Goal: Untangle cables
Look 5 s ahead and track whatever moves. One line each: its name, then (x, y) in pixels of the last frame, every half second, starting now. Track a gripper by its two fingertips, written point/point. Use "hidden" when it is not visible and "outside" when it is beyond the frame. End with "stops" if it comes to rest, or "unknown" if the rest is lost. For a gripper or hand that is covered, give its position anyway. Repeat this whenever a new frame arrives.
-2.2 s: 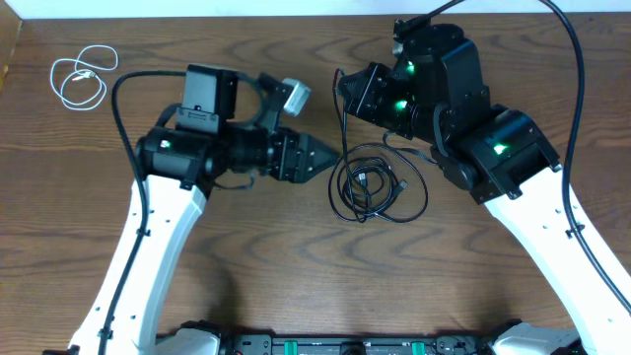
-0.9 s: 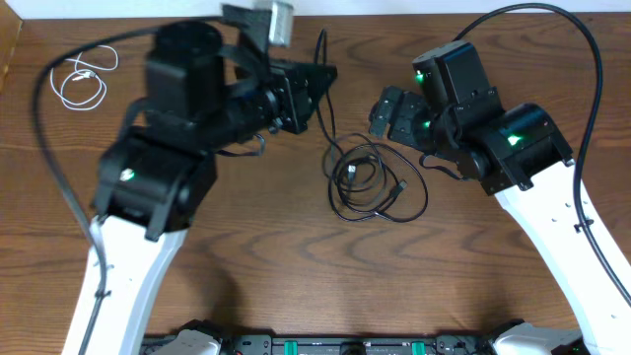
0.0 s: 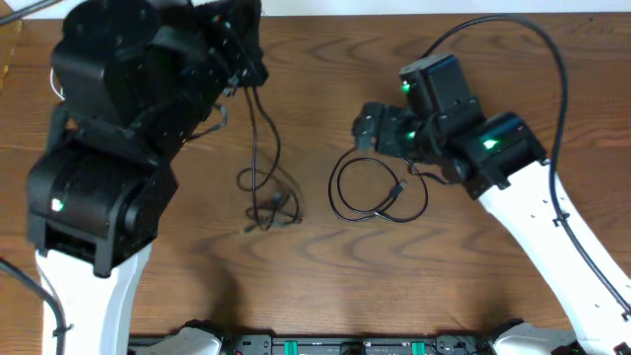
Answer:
long black cable: (264, 176) (294, 104) (254, 202) (270, 163) (278, 158) (246, 197) (268, 177) (274, 180) (279, 182) (269, 168) (272, 154)
robot's left gripper: outside outside outside (236, 13)/(238, 13) (239, 6)/(241, 6) (212, 27)/(215, 27) (222, 24)/(224, 24) (218, 18)/(220, 18) (218, 18)/(220, 18) (137, 87)/(140, 86) (64, 116)/(67, 115)
robot's right gripper: (350, 128)/(401, 137) (311, 167)/(355, 165) (303, 158)/(331, 160) (296, 169)/(321, 171) (306, 174)/(336, 174) (307, 189)/(328, 189) (305, 172)/(331, 173) (301, 206)/(325, 208) (311, 227)/(311, 227) (384, 151)/(384, 151) (455, 96)/(456, 96)

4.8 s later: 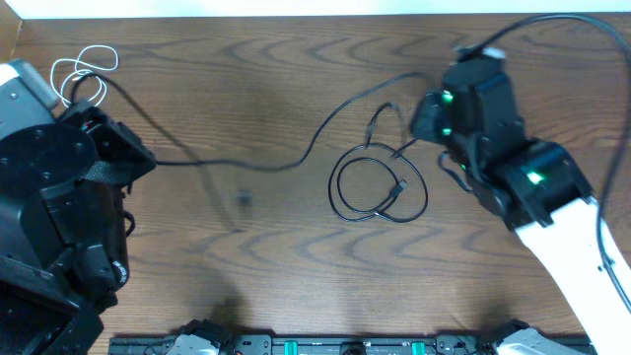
long black cable: (261, 158) (296, 163) (338, 186) (347, 197) (352, 190) (355, 182) (355, 177) (359, 174) (359, 174) (360, 173) (355, 172)
robot's left gripper: (79, 109)/(82, 108) (66, 126)/(70, 123) (138, 131)/(188, 109) (248, 127)/(291, 121) (315, 96)/(351, 113) (357, 78)/(386, 106) (361, 82)/(383, 102) (365, 86)/(377, 97) (363, 78)/(382, 95) (369, 81)/(378, 88) (364, 79)/(366, 80)
robot's right gripper: (436, 95)/(436, 95) (442, 97)/(442, 97) (413, 94)/(413, 94) (405, 97)/(405, 97) (431, 81)/(431, 81) (435, 57)/(435, 57) (434, 52)/(434, 52) (456, 53)/(456, 53) (456, 52)/(456, 52) (451, 53)/(451, 53) (454, 71)/(467, 80)

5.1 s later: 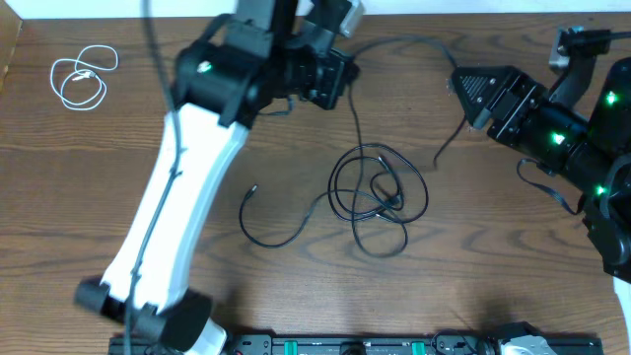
long black cable: (353, 172) (286, 133) (229, 133) (170, 151) (124, 178) (110, 183) (109, 191) (111, 197) stops
robot's left gripper: (350, 70)/(352, 71) (224, 14)/(227, 14) outside outside outside outside outside outside (56, 206)/(63, 188) (90, 201)/(106, 184) (102, 189)/(103, 188)
robot's right gripper: (455, 74)/(480, 90) (449, 93)/(497, 113) (435, 111)/(485, 131) (434, 114)/(486, 134) (434, 116)/(486, 135) (434, 116)/(486, 135) (432, 118)/(484, 136) (429, 118)/(480, 136) (398, 124)/(450, 137) (380, 131)/(432, 140) (379, 129)/(431, 138)

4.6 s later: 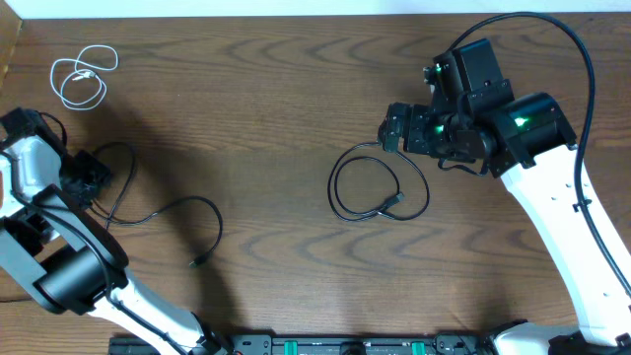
long black cable: (112, 199) (112, 199) (112, 199) (112, 199) (112, 199) (112, 200) (112, 210) (110, 222) (107, 226) (103, 229) (102, 229)
robot's left gripper: (92, 203)/(108, 187) (90, 173)/(91, 172) outside/(4, 105) (45, 181)/(75, 157) (77, 175)/(100, 159) (96, 176)/(98, 175) (24, 125)/(25, 124) (14, 190)/(15, 187) (49, 218)/(66, 187) (103, 194)/(117, 165) (181, 217)/(202, 192)
robot's right gripper: (380, 131)/(432, 140) (379, 129)/(431, 138) (371, 135)/(423, 142) (363, 137)/(415, 142) (360, 129)/(411, 134) (361, 131)/(412, 136) (362, 136)/(414, 140) (365, 142)/(417, 146) (364, 141)/(416, 145) stops

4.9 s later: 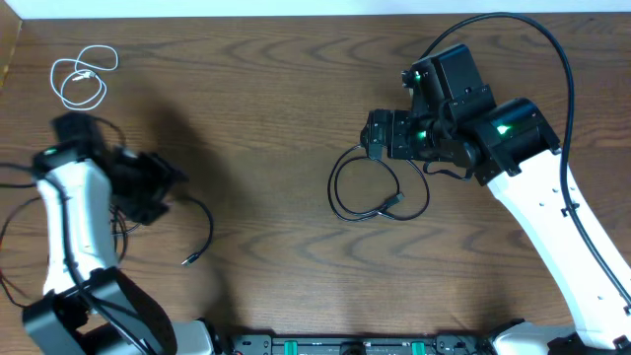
long black cable: (102, 229) (102, 229) (102, 229) (102, 229) (101, 228) (95, 225) (81, 219) (75, 227) (70, 235) (67, 240) (67, 240)
robot's left gripper: (171, 209)/(189, 182) (195, 234)/(216, 216) (199, 231)/(219, 219) (199, 230)/(218, 217) (208, 227)/(210, 226) (193, 210)/(195, 209) (135, 204)/(137, 203) (103, 227)/(108, 223) (95, 237)/(120, 215) (126, 217)/(152, 197) (160, 197)/(186, 180)

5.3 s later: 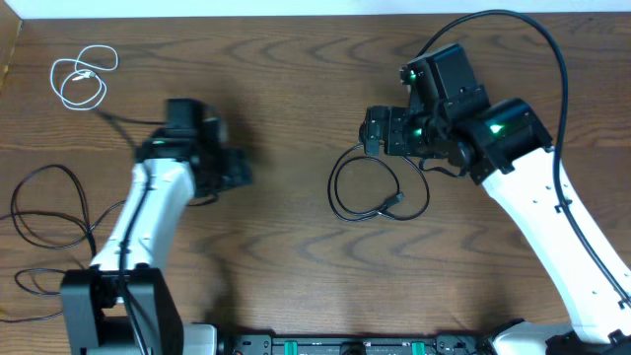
short black cable: (377, 184) (377, 184) (377, 184) (377, 184) (366, 178) (365, 157) (390, 120) (413, 112) (421, 150) (429, 187) (398, 166)
robot's left gripper: (222, 181)/(251, 174) (257, 184)/(289, 180) (261, 189)/(294, 184) (261, 190)/(295, 185) (261, 189)/(295, 184) (261, 188)/(295, 183) (261, 189)/(295, 184) (287, 186)/(318, 181) (291, 187)/(321, 182) (292, 186)/(322, 182) (281, 188)/(313, 183)
robot's right gripper: (361, 131)/(413, 135) (389, 132)/(442, 140) (391, 141)/(436, 141) (388, 162)/(417, 159) (397, 166)/(397, 166) (383, 136)/(383, 136) (404, 76)/(404, 76) (458, 83)/(458, 83) (460, 133)/(460, 133) (455, 137)/(455, 137) (371, 78)/(371, 78)

